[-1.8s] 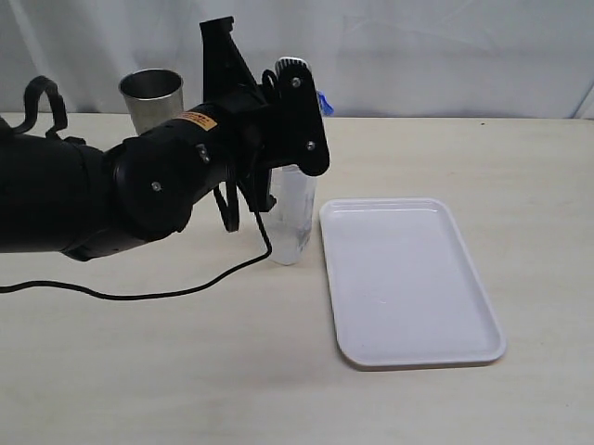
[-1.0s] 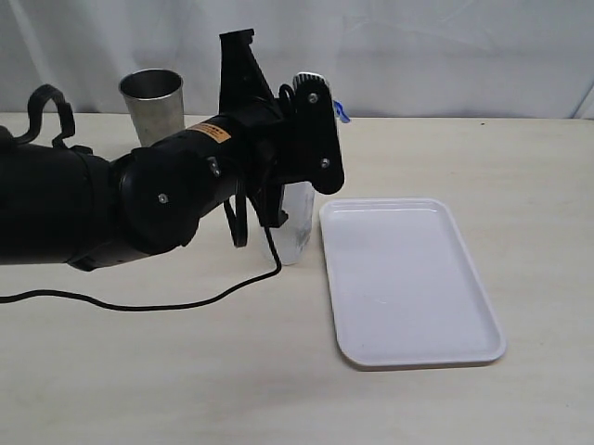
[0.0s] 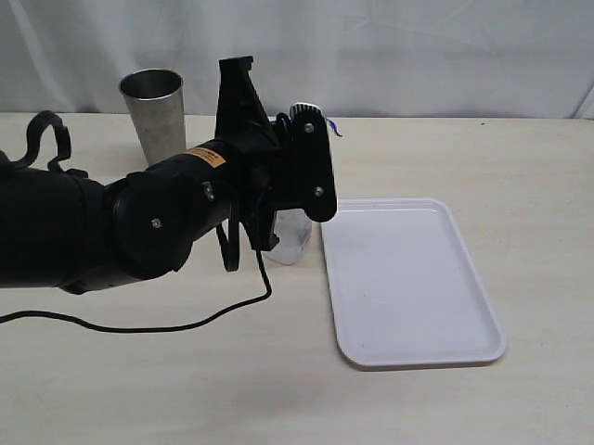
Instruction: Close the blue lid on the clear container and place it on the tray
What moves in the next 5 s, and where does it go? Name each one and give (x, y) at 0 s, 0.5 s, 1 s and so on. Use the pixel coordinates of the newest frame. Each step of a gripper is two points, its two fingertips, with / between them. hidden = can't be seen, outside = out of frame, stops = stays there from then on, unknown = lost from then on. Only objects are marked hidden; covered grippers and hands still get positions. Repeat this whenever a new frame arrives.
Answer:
blue lid: (291, 128) (292, 134) (289, 140) (288, 144) stops
robot's left gripper: (295, 135)/(295, 136) (300, 152)/(300, 153) (296, 164)/(296, 165) (297, 175)/(297, 177) (285, 170)/(285, 171) (285, 172)/(285, 173) (286, 171)/(286, 172) (289, 173)/(289, 175) stops

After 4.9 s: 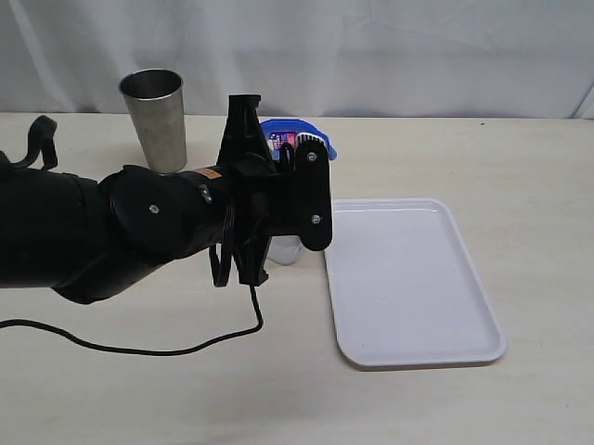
robot's left gripper: (292, 178)/(292, 179) (296, 179)/(296, 180) (293, 176)/(293, 177) (292, 177)/(292, 178) (291, 178)/(291, 179) (289, 164)/(292, 193) (282, 153)/(291, 208) (253, 137)/(276, 194) (219, 116)/(256, 171) (181, 80)/(212, 111) (188, 55)/(188, 55)

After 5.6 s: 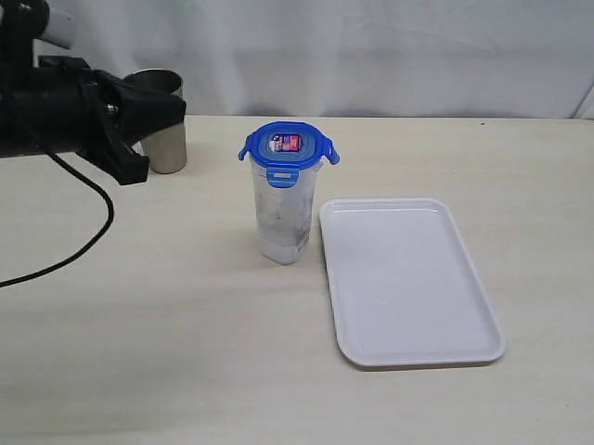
robot's left gripper: (186, 107)/(186, 107) (220, 170)/(220, 170) (245, 166)/(245, 166) (246, 179)/(246, 179) (245, 180)/(245, 180) (244, 180)/(244, 180) (247, 174)/(247, 174) (248, 168)/(248, 168) stops
robot's right gripper: outside outside outside outside (410, 93)/(413, 92) (339, 138)/(341, 136) (342, 121)/(343, 120) (326, 135)/(327, 134) (321, 146)/(323, 144) (321, 151)/(323, 149) (321, 155)/(323, 153)

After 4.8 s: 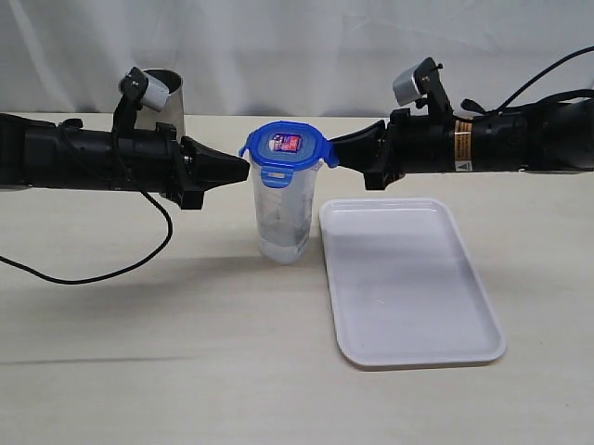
robot's left gripper: (249, 168)/(249, 168) (249, 168)/(249, 168) (249, 168)/(249, 168) (249, 168)/(249, 168) (249, 168)/(249, 168) (249, 168)/(249, 168) (249, 168)/(249, 168) (249, 168)/(249, 168) (249, 168)/(249, 168) (223, 188)/(223, 188) (158, 187)/(158, 187)
robot's right gripper: (321, 153)/(323, 152) (322, 153)/(324, 151) (329, 151)/(331, 149) (328, 158)/(329, 156) (327, 163)/(328, 162) (327, 172)/(329, 171) (328, 164)/(330, 163) (326, 167)/(328, 166) (325, 169)/(326, 168) (328, 171)/(329, 170) (334, 176)/(335, 175)

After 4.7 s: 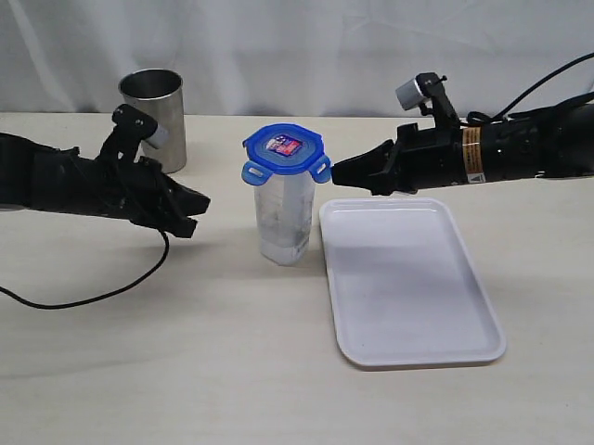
robot's left gripper: (206, 200)/(206, 200) (118, 167)/(118, 167) (95, 114)/(95, 114) (204, 210)/(212, 221) (246, 202)/(278, 249) (272, 184)/(305, 227) (288, 187)/(314, 227) (283, 191)/(308, 230) stops
robot's right gripper: (330, 174)/(332, 173) (335, 176)/(336, 175) (336, 177)/(338, 176) (336, 177)/(338, 176) (338, 177)/(340, 176) (343, 177)/(345, 176) (343, 177)/(345, 175) (372, 64)/(399, 51) (339, 1)/outside (236, 142)/(265, 111) (259, 175)/(276, 141)

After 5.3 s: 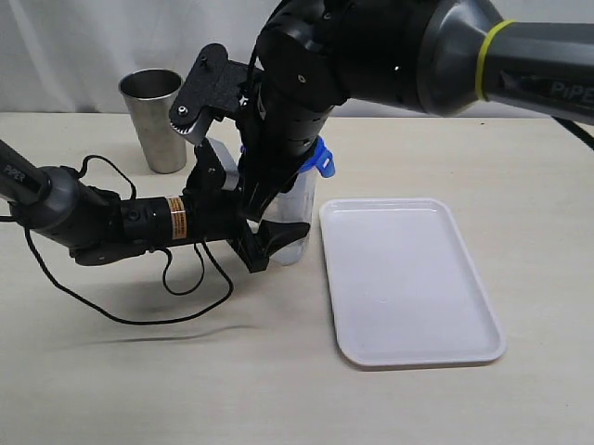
blue lid: (287, 151) (284, 146) (281, 141) (282, 145) (287, 152) (286, 151) (277, 150) (262, 149) (258, 155) (271, 172) (285, 189)
clear container: (285, 205) (283, 200) (280, 198) (280, 200) (285, 206) (285, 207) (280, 203) (273, 196) (270, 196) (275, 208) (280, 219)
robot's left gripper: (284, 192)/(308, 232) (281, 189)/(307, 227) (278, 186)/(304, 223) (279, 187)/(304, 225) (284, 192)/(307, 232) (285, 192)/(308, 233) (285, 192)/(308, 233) (280, 190)/(304, 230) (272, 182)/(298, 219) (271, 191)/(291, 232) (283, 198)/(293, 250)
robot's right gripper: (261, 181)/(276, 145) (263, 186)/(273, 153) (263, 181)/(269, 150) (251, 179)/(264, 138) (245, 166)/(273, 130) (317, 120)/(348, 117) (300, 151)/(330, 157) (287, 160)/(316, 169) (258, 165)/(284, 180) (287, 163)/(311, 175) (301, 134)/(327, 129)

